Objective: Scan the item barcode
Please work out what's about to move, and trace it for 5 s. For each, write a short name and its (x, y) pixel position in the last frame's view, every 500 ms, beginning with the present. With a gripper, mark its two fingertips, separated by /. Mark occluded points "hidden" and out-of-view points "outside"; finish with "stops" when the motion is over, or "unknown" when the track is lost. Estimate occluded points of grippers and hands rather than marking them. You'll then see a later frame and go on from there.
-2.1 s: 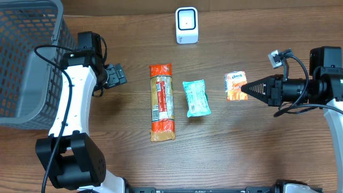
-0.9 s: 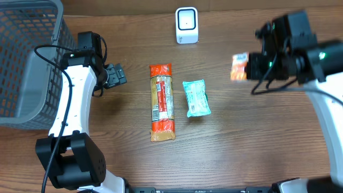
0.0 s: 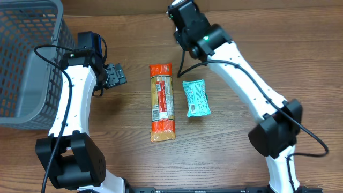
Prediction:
right gripper: (180, 31)/(182, 32) (182, 30)/(184, 31) (184, 29)/(186, 30) (186, 27)/(189, 29) (188, 27)/(191, 28) (191, 25)/(194, 26) (196, 24)/(199, 25) (208, 29)/(210, 31) (249, 61)/(252, 64) (264, 81)/(267, 85) (238, 82)/(244, 87)

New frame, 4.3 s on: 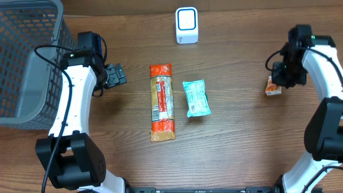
small orange tissue pack: (274, 86) (274, 88) (275, 91) (275, 94) (275, 94) (275, 94) (275, 94) hidden (275, 94) hidden hidden
teal wipes packet: (197, 98) (197, 98) (197, 98) (197, 98) (208, 96) (220, 93) (229, 93) (232, 100) stops
right gripper: (274, 80)/(277, 84) (248, 81)/(253, 86) (223, 82)/(229, 89) (197, 83)/(205, 92) (209, 82)/(216, 90) (222, 82)/(227, 88) (233, 83)/(236, 88) (235, 91)/(238, 96) (231, 87)/(236, 95) (224, 98)/(231, 103) (229, 101)/(233, 104)

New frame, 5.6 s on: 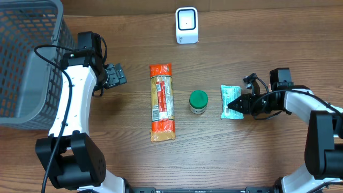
right gripper: (228, 106)/(231, 107) (226, 106)/(230, 108) (225, 108)/(228, 109) (224, 109)/(228, 110) (220, 110)/(225, 111) (220, 114)/(225, 114) (234, 97)/(238, 100) (246, 95)/(249, 102) (243, 103)/(244, 113) (237, 108)/(241, 111) (226, 94)/(235, 100)

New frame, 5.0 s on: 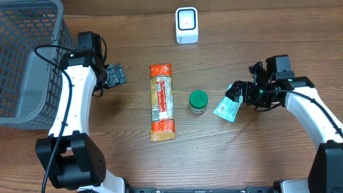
teal wipes packet: (229, 103) (229, 103) (230, 103) (231, 102) (234, 96) (240, 84) (235, 47) hidden (194, 5) (192, 7) (186, 12)
right gripper: (226, 94)/(235, 100) (233, 94)/(238, 100) (235, 97)/(239, 101) (238, 96)/(240, 99) (242, 90)/(244, 93) (247, 79)/(249, 82) (243, 44)/(244, 48) (206, 12)/(209, 15) (187, 3)/(190, 6) (188, 4)/(191, 8) (183, 11)/(187, 14)

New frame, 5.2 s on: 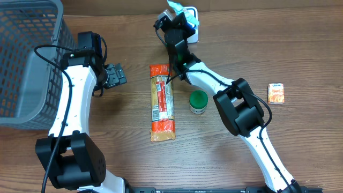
small orange tissue pack: (275, 94) (275, 94) (275, 94) (275, 94) (275, 94) (275, 94) (275, 94) (276, 94) (279, 94) (284, 93) (284, 93)
teal wipes packet: (184, 14) (192, 11) (199, 9) (222, 46) (245, 87) (253, 98) (254, 98) (255, 98) (262, 97) (268, 96) (268, 96)
right gripper: (182, 13)/(185, 16) (188, 10)/(192, 13) (195, 7)/(198, 10) (217, 41)/(221, 43) (241, 78)/(245, 79) (246, 86)/(257, 87) (239, 86)/(256, 89) (233, 89)/(252, 92) (240, 96)/(257, 99) (242, 87)/(262, 90) (206, 82)/(240, 90)

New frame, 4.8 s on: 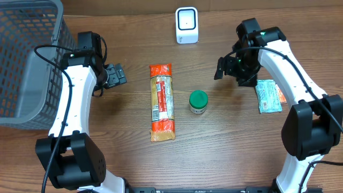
jar with green lid: (198, 102) (198, 102) (198, 102) (198, 102) (199, 102) (202, 103) (211, 99) stops
right gripper: (216, 78)/(249, 85) (192, 87)/(227, 96) (181, 91)/(218, 102) (184, 96)/(217, 107) (186, 100)/(213, 108) (193, 103)/(212, 107) (202, 101)/(220, 103) (197, 99)/(226, 104) (200, 99)/(220, 102) (199, 100)/(223, 101) (198, 99)/(229, 99)

